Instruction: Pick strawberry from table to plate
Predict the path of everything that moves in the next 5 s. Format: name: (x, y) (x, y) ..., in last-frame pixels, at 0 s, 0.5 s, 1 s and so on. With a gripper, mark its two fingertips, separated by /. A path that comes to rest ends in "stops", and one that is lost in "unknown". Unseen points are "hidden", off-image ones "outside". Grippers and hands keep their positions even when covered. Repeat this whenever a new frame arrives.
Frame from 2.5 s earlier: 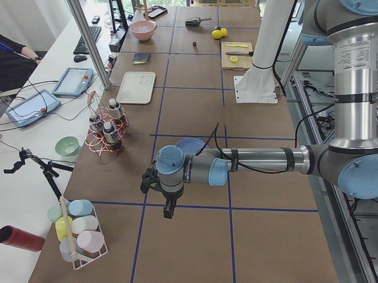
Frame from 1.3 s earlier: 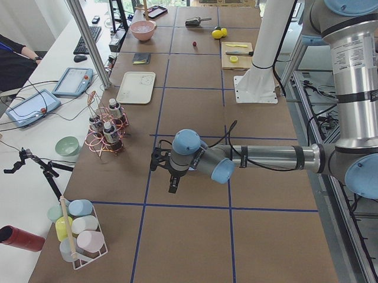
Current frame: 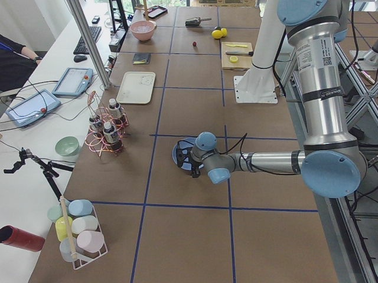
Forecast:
blue plate: (190, 153) (192, 150) (193, 146) (186, 122) (185, 104) (184, 85) (187, 85) (191, 87) stops
left gripper: (196, 177)/(196, 174) (198, 173)/(198, 169) (201, 168)/(201, 165) (192, 147)/(192, 144) (194, 120)/(194, 118) (195, 94)/(195, 92) (196, 92)/(196, 90) (197, 93)/(197, 90) (193, 91)/(193, 88) (189, 90)/(190, 87) (189, 90)/(189, 87)
right gripper: outside outside outside outside outside (184, 32)/(184, 30) (185, 33)/(185, 31) (187, 35)/(187, 33) (190, 39)/(190, 37) (192, 43)/(192, 40) (193, 43)/(193, 41)

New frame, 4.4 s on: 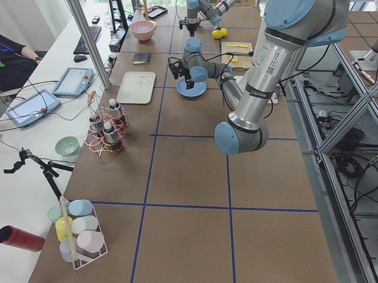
left gripper: (189, 90)/(190, 87) (189, 90)/(189, 87) (189, 90)/(189, 87) (188, 90)/(189, 87) (188, 89)/(189, 87) (183, 95)/(184, 93) (175, 104)/(177, 101) (168, 113)/(169, 110) (166, 117)/(167, 114) (164, 122)/(166, 119) (162, 126)/(164, 124)
right gripper: (192, 42)/(192, 40) (193, 43)/(193, 41) (193, 44)/(193, 42) (194, 44)/(194, 43) (193, 42)/(193, 41) (192, 45)/(192, 43) (190, 48)/(190, 46) (189, 52)/(189, 50) (188, 61)/(188, 59) (188, 71)/(188, 69) (188, 81)/(188, 79)

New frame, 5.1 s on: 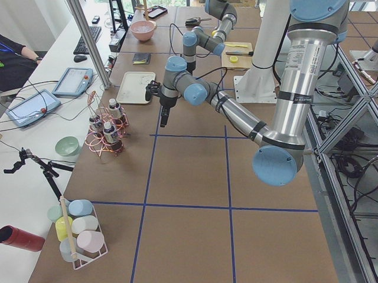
left gripper: (162, 127)/(164, 124) (161, 127)/(163, 124) (160, 130)/(161, 127) (154, 140)/(155, 137) (148, 151)/(149, 146) (153, 175)/(153, 171) (157, 199)/(157, 195) (161, 224)/(161, 219) stops
right gripper: (188, 83)/(188, 81) (188, 83)/(188, 81) (187, 78)/(187, 76) (181, 59)/(181, 57) (175, 41)/(175, 40) outside outside outside outside outside outside

